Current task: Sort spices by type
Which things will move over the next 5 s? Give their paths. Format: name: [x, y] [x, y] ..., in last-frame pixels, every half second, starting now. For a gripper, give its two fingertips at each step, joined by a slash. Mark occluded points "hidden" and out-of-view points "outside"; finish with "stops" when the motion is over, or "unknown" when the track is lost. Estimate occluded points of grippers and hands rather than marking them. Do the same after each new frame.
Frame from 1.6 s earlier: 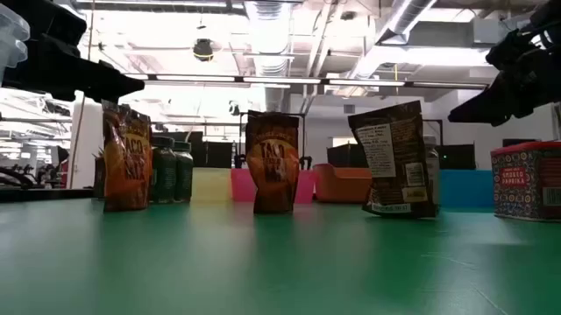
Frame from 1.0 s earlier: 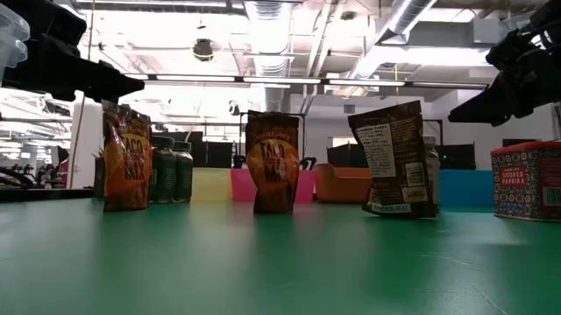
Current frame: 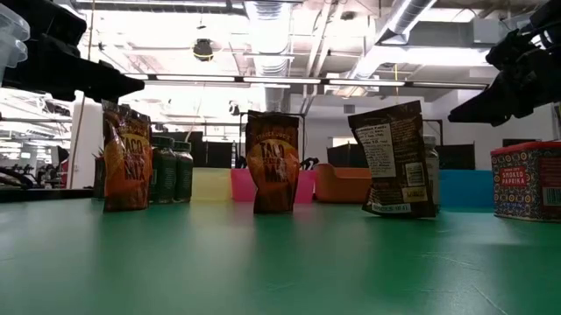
robot's left gripper: [136, 86]/[113, 78] [136, 86]/[113, 78] [136, 86]/[113, 78] [137, 86]/[113, 77] [137, 85]/[117, 64] [137, 83]/[117, 60] [143, 42]/[123, 23] [148, 73]/[140, 55] [143, 87]/[144, 75] [148, 90]/[154, 84] [147, 84]/[151, 75]
robot's right gripper: [451, 114]/[448, 118] [451, 114]/[448, 118] [451, 114]/[448, 118] [451, 114]/[448, 118] [451, 114]/[448, 118] [445, 114]/[443, 113] [437, 81]/[437, 88] [436, 63]/[436, 73] [424, 69]/[424, 77] [392, 98]/[397, 105] [380, 112]/[388, 120]

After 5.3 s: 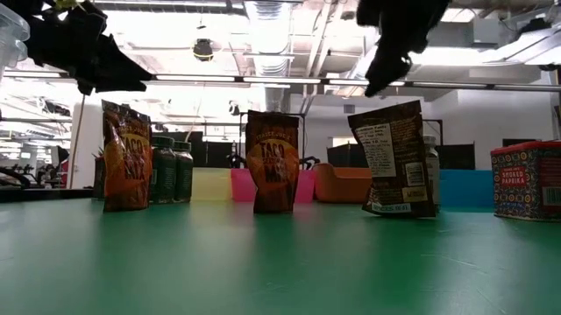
brown seasoning pouch with nutrition label: [394, 160] [394, 160] [394, 161] [376, 147] [348, 126] [344, 131] [349, 135] [384, 160] [394, 171] stops
robot's left gripper: [147, 86]/[150, 78] [147, 86]/[150, 77] [147, 87]/[150, 78] [147, 87]/[150, 78] [145, 92]/[148, 83] [151, 63]/[154, 51] [170, 62]/[178, 55] [173, 64]/[181, 58] stops
robot's right gripper: [365, 78]/[364, 95] [381, 80]/[373, 100] [386, 132]/[380, 136] [376, 135]/[376, 135] [342, 105]/[342, 104] [340, 115]/[340, 115] [343, 120]/[344, 120] [381, 144]/[382, 144] [386, 153]/[388, 153] [382, 153]/[388, 153] [377, 149]/[389, 149]

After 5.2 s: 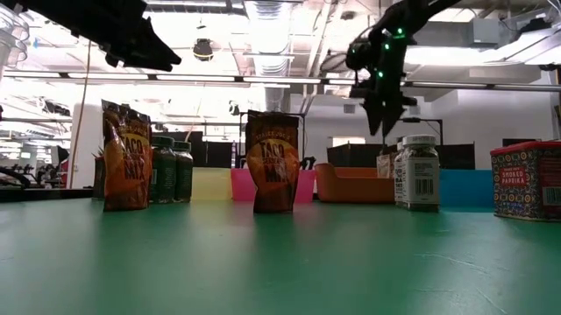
orange and brown taco mix pouch: [273, 162] [273, 162] [274, 161] [280, 159] [286, 157] [309, 134] [341, 127] [364, 159] [359, 167] stops
robot's right gripper: [370, 135]/[381, 136] [316, 93]/[314, 97] [280, 59]/[274, 68] [270, 109]/[263, 114] [276, 140]/[273, 141] [300, 104]/[300, 104] [345, 121]/[345, 121] [360, 146]/[361, 146] [354, 149]/[355, 149] stops

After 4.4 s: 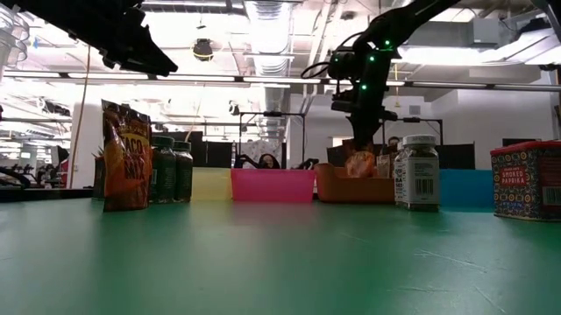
robot's left gripper: [169, 72]/[176, 68] [169, 72]/[176, 68] [169, 72]/[176, 68] [159, 72]/[166, 71] [149, 70]/[157, 66] [147, 73]/[154, 70] [148, 73]/[155, 69] [147, 73]/[155, 69] [147, 74]/[154, 70] [145, 76]/[153, 72] [143, 78]/[150, 75]
robot's right gripper: [355, 150]/[357, 150] [353, 150]/[359, 150] [346, 141]/[355, 142] [294, 104]/[297, 106] [341, 113]/[340, 118] [388, 138]/[392, 138] [410, 131]/[416, 133] [419, 117]/[398, 117] [445, 142]/[402, 138] [440, 148]/[393, 142] [432, 163]/[388, 156]

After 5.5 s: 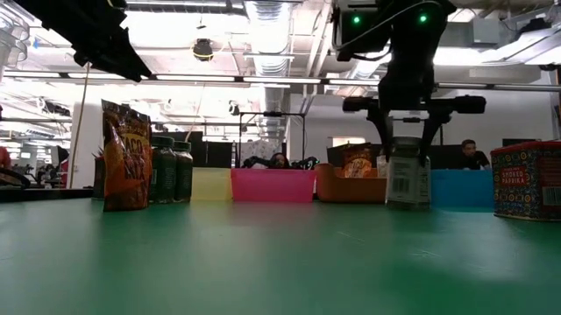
white-lidded seasoning jar with barcode: [408, 173] [352, 147] [333, 113] [379, 108] [426, 118] [451, 159] [459, 172] [455, 177] stops
robot's right gripper: [415, 167]/[387, 163] [365, 140]/[341, 132] [337, 102]/[330, 97] [380, 101]/[384, 99] [422, 113]/[429, 109] [446, 154]/[453, 152] [450, 165]/[459, 164] [443, 156]/[453, 156] [408, 122]/[415, 124] [394, 109]/[389, 114] [400, 123]/[386, 124]

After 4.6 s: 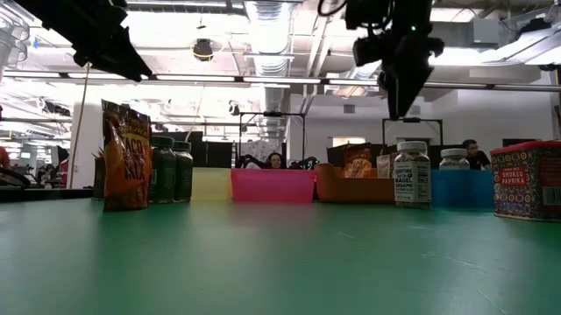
white-lidded bagel sesame jar: [412, 175] [411, 175] [410, 175] [409, 175] [407, 175] [406, 174] [404, 165] [404, 142] [421, 134] [434, 151] [429, 171]
robot's right gripper: [398, 118]/[391, 122] [400, 125]/[385, 126] [419, 149]/[396, 146] [420, 152]/[402, 150] [412, 161]/[399, 157] [410, 160]/[400, 158] [413, 152]/[403, 151] [412, 124]/[408, 124] [423, 119]/[429, 116] [432, 138]/[441, 135] [429, 162]/[439, 159]

